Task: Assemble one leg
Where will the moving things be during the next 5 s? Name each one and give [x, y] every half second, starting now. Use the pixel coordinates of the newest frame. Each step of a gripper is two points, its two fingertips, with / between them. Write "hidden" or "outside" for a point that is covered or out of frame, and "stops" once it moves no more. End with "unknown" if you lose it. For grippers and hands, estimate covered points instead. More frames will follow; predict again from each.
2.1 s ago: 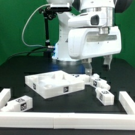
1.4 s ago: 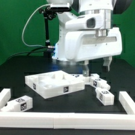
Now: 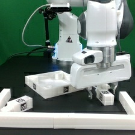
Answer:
white table leg with tags: [105, 96] [105, 95] [110, 88] [115, 81] [118, 78] [120, 80] [121, 82] stops
gripper: [93, 99]/[110, 95] [99, 95]/[107, 93] [115, 65]/[123, 65] [114, 69]/[121, 68] [113, 82]/[120, 81] [114, 84]/[122, 83] [118, 84]/[126, 83] [108, 68]/[125, 66] [94, 58]/[112, 56] [72, 60]/[89, 57] [58, 66]/[76, 62]

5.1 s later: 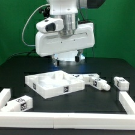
white square tabletop: [55, 84] [55, 84] [55, 84] [57, 85] [62, 86] [66, 87] [82, 95] [89, 100] [95, 103] [99, 104] [99, 104]
gripper: [58, 66]/[75, 62] [27, 81]/[43, 76] [25, 84]/[41, 79] [19, 91]/[36, 87] [26, 89]/[29, 89] [34, 87]/[35, 87] [62, 97]/[63, 97] [64, 99]/[66, 99] [68, 105]/[69, 105] [67, 105]/[73, 105] [74, 84]/[96, 84]

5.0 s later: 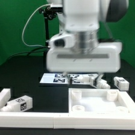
white table leg with tags: [122, 83] [122, 83] [122, 83] [122, 83] [122, 83] [122, 83] [122, 83] [121, 79] [119, 70] [119, 68] [121, 69]
gripper: [74, 84]/[96, 84] [86, 78]/[107, 78] [113, 70]/[133, 72] [116, 75]/outside [120, 76]/outside [119, 82]/outside [116, 82]/[133, 85] [121, 83]/[129, 84] [113, 66]/[122, 66] [116, 68]/[125, 68] [117, 65]/[128, 64]

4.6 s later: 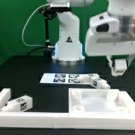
white table leg with tags: [119, 68] [122, 69] [122, 77] [120, 81] [124, 87] [125, 91] [124, 96] [124, 97] stops
gripper: [114, 66]/[124, 65] [117, 65]/[128, 64] [117, 70]/[129, 70] [115, 74]/[126, 74] [119, 82]/[130, 81] [120, 86]/[131, 85] [119, 91]/[130, 90] [120, 91]/[130, 91] [112, 92]/outside [116, 94]/outside [118, 95]/outside

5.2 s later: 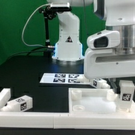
gripper: [120, 94]/[133, 93] [120, 93]/[131, 94] [119, 93]/[133, 95] [113, 91]/outside [116, 93]/outside [119, 93]/[131, 92] [123, 92]/[131, 94] [118, 91]/outside [112, 90]/outside [117, 92]/outside [119, 92]/[132, 93]

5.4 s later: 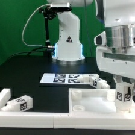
gripper: [124, 92]/[132, 94] [121, 92]/[134, 95] [114, 92]/outside [113, 94]/outside [119, 93]/[131, 93] [121, 92]/[130, 94] [119, 91]/[132, 96] [114, 90]/outside [111, 95]/outside [118, 94]/[130, 94] [118, 93]/[127, 96]

